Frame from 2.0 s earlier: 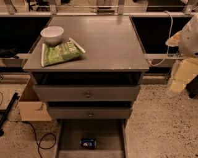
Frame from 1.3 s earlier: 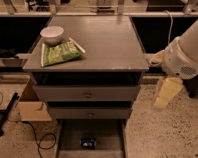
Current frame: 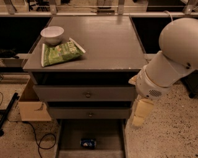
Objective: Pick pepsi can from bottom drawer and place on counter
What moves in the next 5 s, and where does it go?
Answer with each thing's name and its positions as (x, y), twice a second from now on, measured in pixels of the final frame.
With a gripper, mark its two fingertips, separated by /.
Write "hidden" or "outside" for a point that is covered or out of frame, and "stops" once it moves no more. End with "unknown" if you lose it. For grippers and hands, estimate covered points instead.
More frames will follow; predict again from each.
robot gripper: (135, 127)/(129, 81) (124, 133)/(120, 91) (114, 139)/(111, 101) (113, 139)/(111, 101) (112, 138)/(112, 103) (111, 139)/(114, 105) (109, 139)/(117, 103) (108, 138)/(117, 103) (104, 144)/(111, 110) (103, 150)/(110, 119) (102, 152)/(110, 121)

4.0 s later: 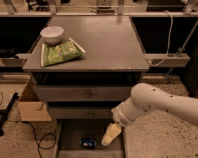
robot gripper: (104, 144)/(111, 110) (103, 150)/(110, 119) (102, 152)/(110, 121) (101, 151)/(111, 120) (98, 149)/(113, 117) (97, 150)/(112, 119) (95, 152)/(109, 122) (92, 152)/(106, 125) (89, 152)/(104, 126) (83, 146)/(99, 124) (79, 143)/(95, 123)

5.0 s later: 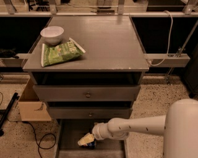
robot gripper: (79, 143)/(95, 123) (81, 146)/(96, 124) (82, 148)/(97, 125) (81, 149)/(95, 126) (79, 151)/(93, 128) (76, 152)/(90, 129) (77, 153)/(90, 130) (82, 155)/(94, 131) (83, 156)/(94, 132) (81, 156)/(91, 132) (81, 157)/(91, 133)

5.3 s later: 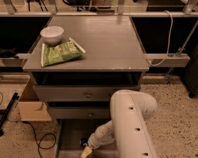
robot gripper: (82, 157)/(92, 134) (80, 157)/(90, 135) (80, 157)/(90, 134) (81, 155)/(90, 132) (82, 153)/(91, 130) (82, 154)/(91, 130) (83, 155)/(92, 132) (83, 154)/(92, 132) (84, 151)/(93, 131) (86, 151)/(94, 131) (86, 152)/(94, 132)

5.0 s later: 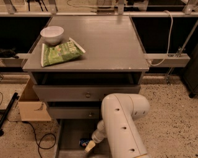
blue pepsi can: (87, 143) (87, 143) (87, 143) (87, 142) (88, 141) (91, 140) (97, 137) (102, 134) (104, 136) (108, 138) (113, 142)
robot gripper: (86, 152)/(94, 132) (86, 152)/(94, 133) (86, 151)/(93, 135) (88, 147)/(91, 139) (89, 147)/(93, 139) (91, 145)/(96, 137) (97, 142)/(101, 134) (102, 140)/(107, 132) (104, 142)/(109, 134) (108, 145)/(114, 136) (113, 150)/(120, 140)

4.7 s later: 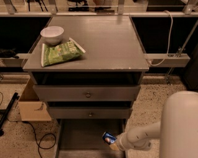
blue pepsi can: (110, 139) (114, 143) (115, 142) (113, 138) (117, 136) (113, 129) (111, 122) (109, 115) (111, 111) (112, 106) (107, 98)
robot gripper: (110, 147)/(117, 137) (115, 151)/(121, 141) (115, 150)/(122, 139) (113, 148)/(120, 136) (116, 146)/(123, 133) (113, 138)/(120, 125) (110, 131)/(118, 118) (109, 124)/(116, 111) (110, 121)/(118, 107) (110, 116)/(118, 102) (106, 109)/(114, 93)

